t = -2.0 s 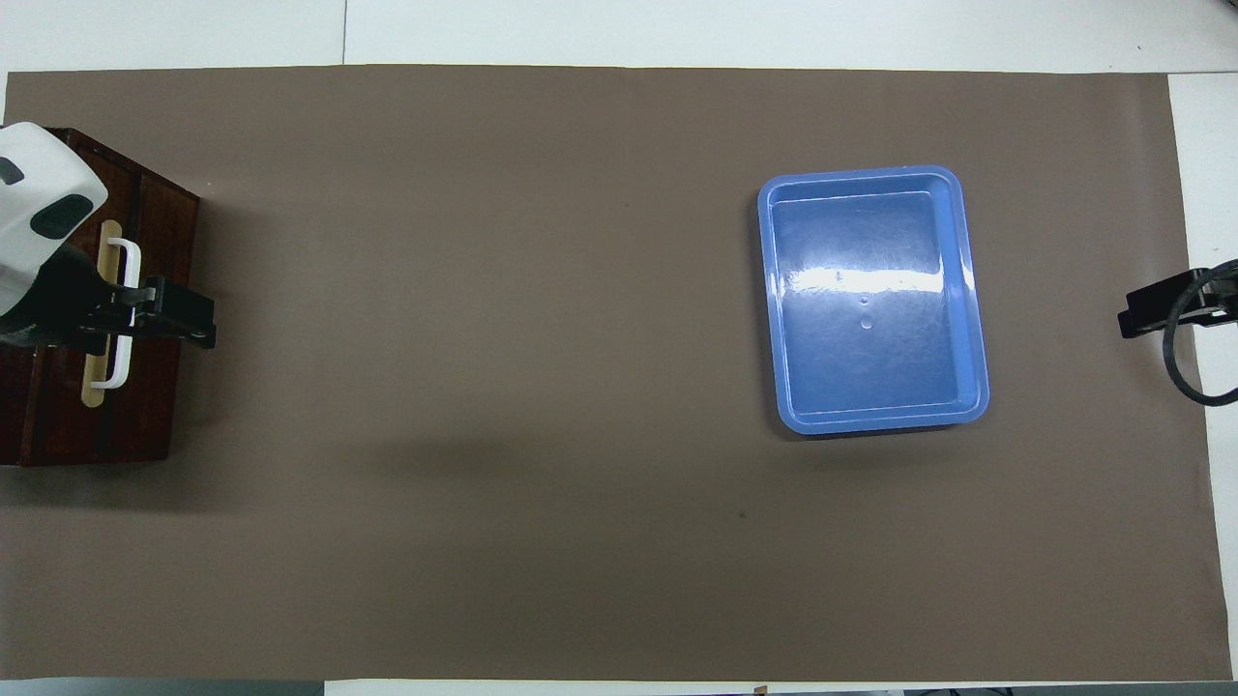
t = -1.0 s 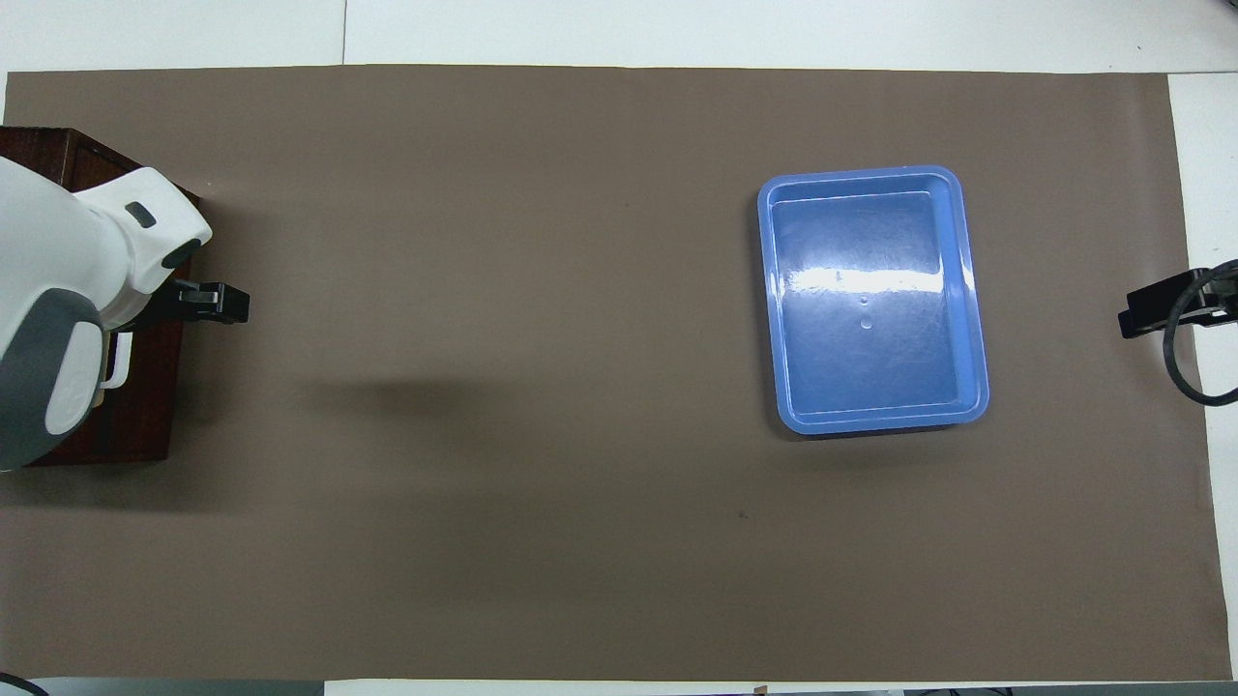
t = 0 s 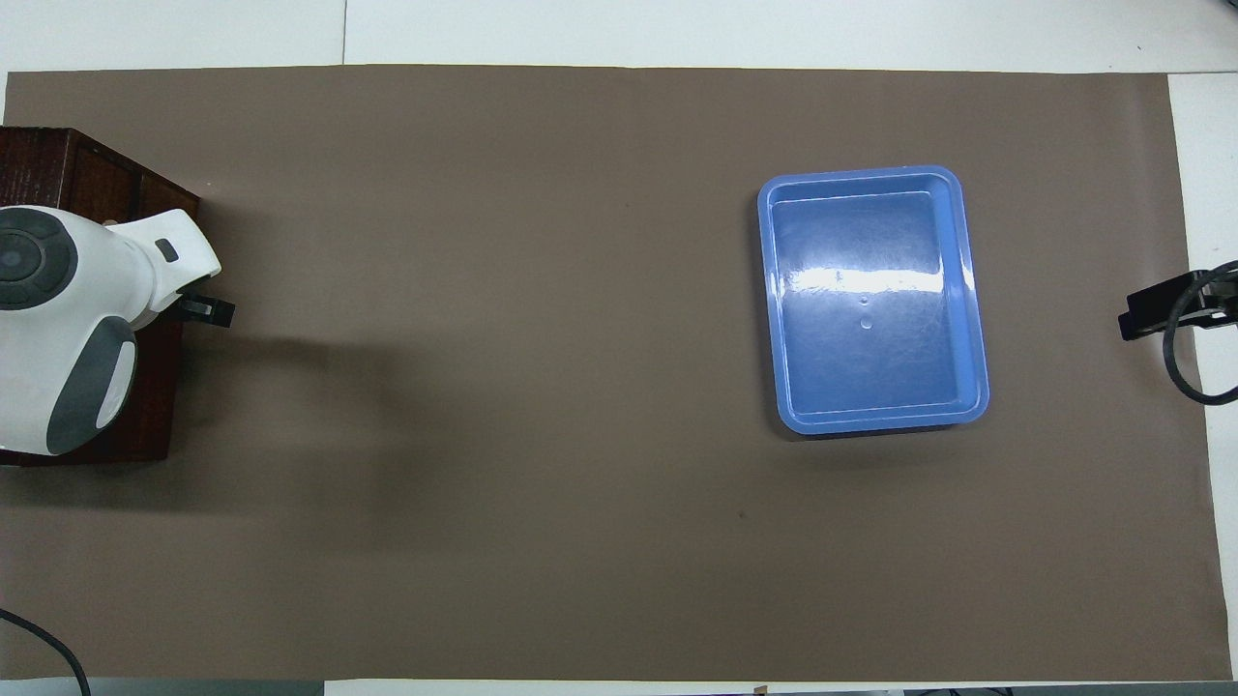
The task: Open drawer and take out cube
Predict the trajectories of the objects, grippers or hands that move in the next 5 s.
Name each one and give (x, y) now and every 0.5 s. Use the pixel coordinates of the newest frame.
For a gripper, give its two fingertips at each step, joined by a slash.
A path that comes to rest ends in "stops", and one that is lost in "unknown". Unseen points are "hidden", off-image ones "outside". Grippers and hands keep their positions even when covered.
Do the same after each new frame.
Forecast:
wooden drawer with white handle: (85, 309) (103, 308) (128, 309) (146, 309) stops
yellow cube: hidden hidden (130, 307) (161, 309) hidden (163, 309) (164, 309) (168, 309) (150, 304) (269, 305) (384, 305)
robot's left gripper: (207, 307)/(122, 287) (283, 296)/(200, 284) (328, 297)/(248, 291) (352, 302)/(273, 297) (306, 259)/(213, 266) (161, 246)/(73, 278) (198, 273)/(118, 303) (191, 277)/(135, 298) (164, 277)/(115, 297) (300, 274)/(259, 316) (399, 286)/(387, 337)
robot's right gripper: outside/(1133, 325) outside/(1138, 325) outside/(1137, 325) outside/(1136, 325) outside/(1133, 325) (1222, 330)/(1117, 335) (1092, 377)/(1003, 343) (866, 401)/(809, 334) (683, 410)/(658, 332) (631, 431)/(614, 351) (605, 421)/(598, 343)

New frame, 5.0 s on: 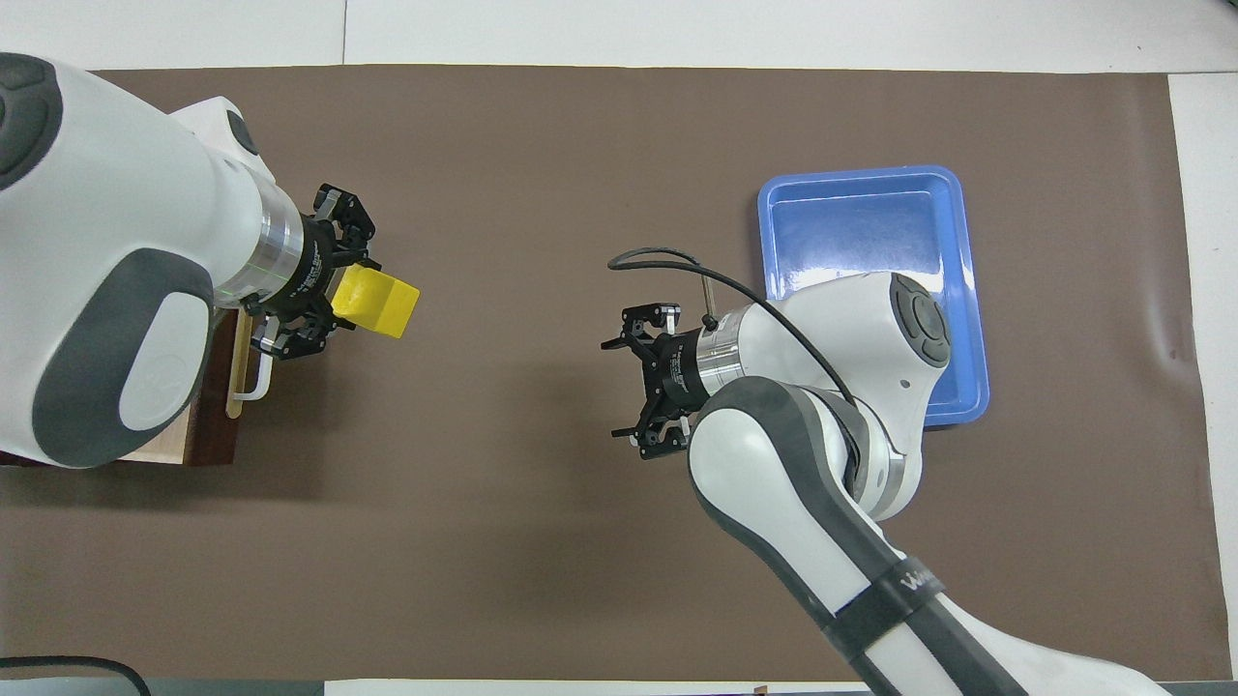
wooden drawer with white handle: (147, 309) (147, 309) (147, 309) (147, 309) (147, 309) (147, 309) (147, 309) (147, 309) (147, 309) (138, 309) (95, 309)
yellow cube: (375, 302) (485, 345) (501, 350) (505, 356) (511, 364) (515, 367) (515, 366) (511, 357) (517, 342) (617, 301) (807, 271)
robot's left gripper: (393, 282)/(380, 332) (467, 315)/(464, 364) (479, 321)/(478, 369) (486, 331)/(485, 379) (493, 340)/(491, 387) (493, 340)/(491, 387) (490, 337)/(489, 384) (491, 332)/(489, 383) (398, 280)/(391, 360) (287, 258)/(273, 334) (167, 250)/(148, 326)
robot's right gripper: (607, 422)/(600, 344) (576, 405)/(569, 328) (539, 431)/(526, 354) (543, 426)/(532, 349) (533, 411)/(522, 332) (533, 409)/(524, 331) (518, 392)/(514, 344) (519, 387)/(515, 339) (528, 368)/(526, 320) (586, 338)/(581, 291) (811, 292)/(802, 247)

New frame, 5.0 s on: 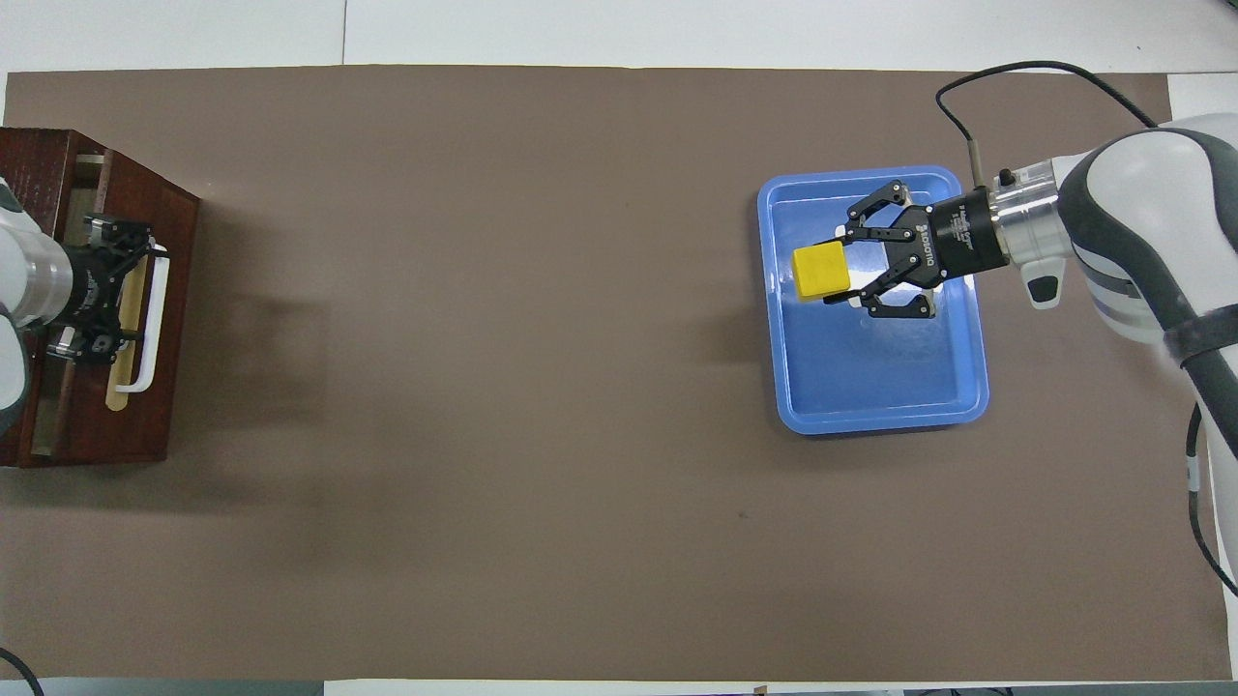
yellow cube: (822, 271) (835, 331) (849, 356) (842, 361) (839, 356) stops
robot's left gripper: (158, 251)/(139, 327) (137, 262)/(109, 336) (193, 307)/(119, 376) (205, 335)/(106, 368) (237, 313)/(139, 337) (228, 320)/(126, 340) (228, 321)/(126, 339) (223, 321)/(121, 337) (204, 324)/(98, 339) stops
robot's right gripper: (819, 294)/(810, 248) (840, 357)/(826, 317) (853, 380)/(841, 342) (842, 386)/(832, 347) (841, 370)/(836, 331) (838, 379)/(829, 312) (857, 334)/(851, 255) (949, 322)/(919, 232) (1101, 326)/(1015, 281) outside/(1134, 310) (1216, 294)/(1107, 297)

